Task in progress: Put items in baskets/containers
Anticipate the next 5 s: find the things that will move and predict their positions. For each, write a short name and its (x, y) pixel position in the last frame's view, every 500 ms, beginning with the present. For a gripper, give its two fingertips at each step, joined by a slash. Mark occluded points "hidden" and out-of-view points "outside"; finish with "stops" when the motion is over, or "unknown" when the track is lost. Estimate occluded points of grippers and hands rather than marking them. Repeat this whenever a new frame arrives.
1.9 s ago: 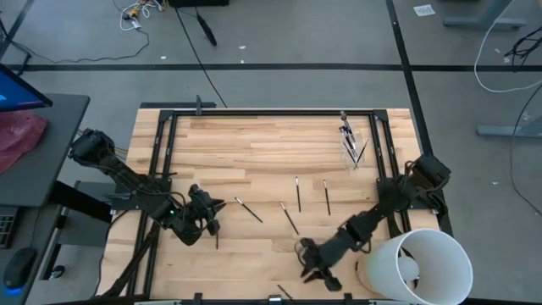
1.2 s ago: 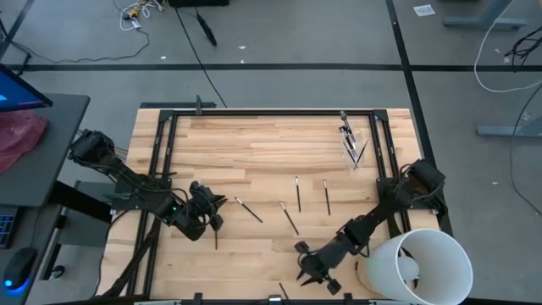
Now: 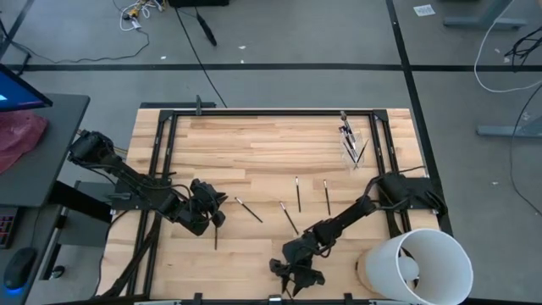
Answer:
black pencil: (292, 297) (290, 297) (290, 297) (287, 294) (283, 286) (275, 262) (270, 230) (265, 205) (267, 184) (265, 175) (265, 175)
robot's right gripper: (293, 296)/(283, 294) (290, 292)/(282, 291) (286, 282)/(280, 281) (283, 278)/(282, 278) (279, 265)/(279, 265) (279, 240)/(278, 239) (281, 215)/(281, 215) (281, 201)/(281, 201) (285, 182)/(285, 182) (260, 182)/(260, 177) (256, 176)/(256, 168)

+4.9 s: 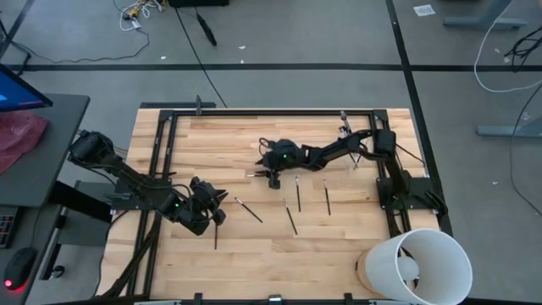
black pencil: (265, 175) (266, 176) (266, 176) (266, 176) (264, 177) (264, 184) (268, 189) (268, 189) (268, 188) (268, 187) (265, 185)
robot's left gripper: (226, 191)/(228, 193) (227, 191)/(228, 194) (226, 192)/(228, 194) (224, 198)/(226, 200) (234, 182)/(237, 186) (245, 181)/(249, 189) (244, 189)/(247, 196) (244, 190)/(247, 197) (244, 190)/(247, 197) (245, 194)/(248, 201) (240, 194)/(242, 200)
robot's right gripper: (256, 173)/(256, 165) (258, 181)/(258, 176) (261, 179)/(261, 179) (258, 176)/(258, 176) (255, 176)/(255, 176) (255, 184)/(255, 184) (261, 191)/(261, 191) (263, 193)/(262, 189) (266, 193)/(266, 193) (262, 188)/(262, 188) (256, 183)/(256, 183)

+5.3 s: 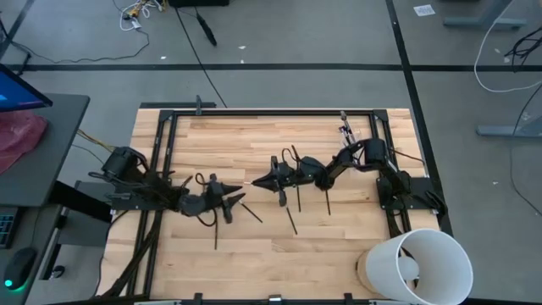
black pencil: (262, 184) (262, 189) (263, 190) (262, 189) (262, 188) (262, 190) (261, 192) (259, 198) (266, 199) (273, 200) (272, 197)
robot's left gripper: (243, 187)/(246, 193) (253, 187)/(255, 194) (251, 193)/(251, 196) (250, 190)/(251, 193) (250, 185)/(251, 189) (253, 189)/(253, 189) (254, 192)/(254, 193) (255, 195)/(255, 196) (272, 198)/(272, 199) (275, 196)/(275, 197) (277, 193)/(276, 197)
robot's right gripper: (254, 184)/(254, 184) (254, 188)/(254, 188) (254, 189)/(254, 189) (254, 188)/(254, 187) (254, 188)/(254, 188) (254, 189)/(254, 188) (255, 190)/(254, 186) (270, 190)/(269, 181) (273, 208)/(271, 198) (271, 207)/(271, 200) (271, 200)/(271, 199)

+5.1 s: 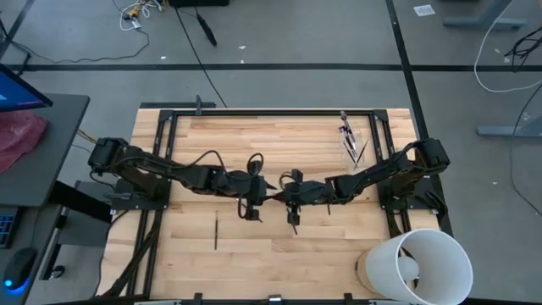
black pencil: (271, 197) (302, 167) (332, 145) (349, 145) (348, 153) stops
robot's left gripper: (276, 190)/(276, 197) (263, 178)/(264, 190) (254, 180)/(256, 190) stops
robot's right gripper: (274, 198)/(274, 197) (296, 168)/(297, 168) (330, 133)/(330, 132) (358, 134)/(358, 133) (353, 146)/(354, 146) (352, 149)/(353, 149) (348, 152)/(353, 151) (352, 147)/(357, 144) (311, 163)/(311, 162) (295, 208)/(295, 208) (323, 192)/(323, 192)

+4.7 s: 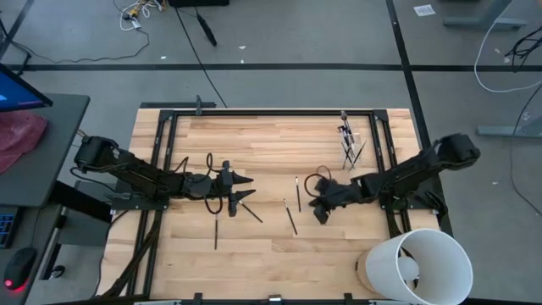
black pencil: (327, 197) (327, 197) (327, 197) (329, 197) (332, 196) (329, 196) (318, 198) (298, 195) (290, 197) stops
robot's left gripper: (254, 181)/(256, 190) (254, 179)/(256, 189) (254, 179)/(256, 188) (254, 179)/(256, 188) (254, 179)/(256, 188) (254, 180)/(256, 189) (255, 184)/(256, 194) (263, 187)/(263, 198) (279, 189)/(278, 200) (282, 189)/(281, 200) (280, 196)/(280, 197)
robot's right gripper: (309, 204)/(309, 204) (324, 186)/(324, 186) (323, 188)/(329, 182) (323, 191)/(330, 186) (329, 190)/(330, 189) (325, 192)/(325, 191) (309, 195)/(309, 195) (291, 191)/(292, 191) (282, 195)/(282, 194) stops

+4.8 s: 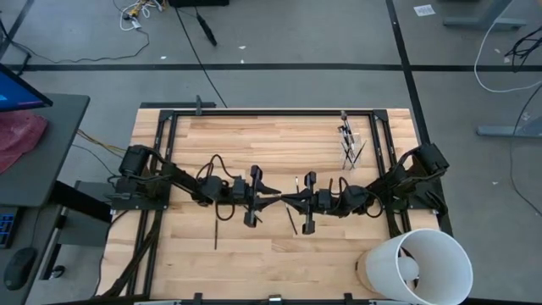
black pencil: (290, 199) (286, 199) (283, 200) (281, 200) (282, 200) (282, 201) (303, 178) (336, 145) (341, 140) stops
robot's left gripper: (281, 192)/(281, 198) (282, 198)/(282, 199) (276, 197)/(276, 197) (282, 194)/(282, 195) (281, 195)/(280, 196) (282, 192)/(282, 197) (277, 189)/(276, 203) (265, 186)/(266, 198) stops
robot's right gripper: (282, 199)/(282, 198) (283, 199)/(284, 195) (298, 202)/(301, 191) (282, 205)/(283, 193) (277, 202)/(278, 198) (280, 200)/(280, 200) (301, 181)/(301, 181) (335, 141)/(335, 141) (344, 135)/(345, 135) (353, 126)/(353, 126) (349, 132)/(350, 132)

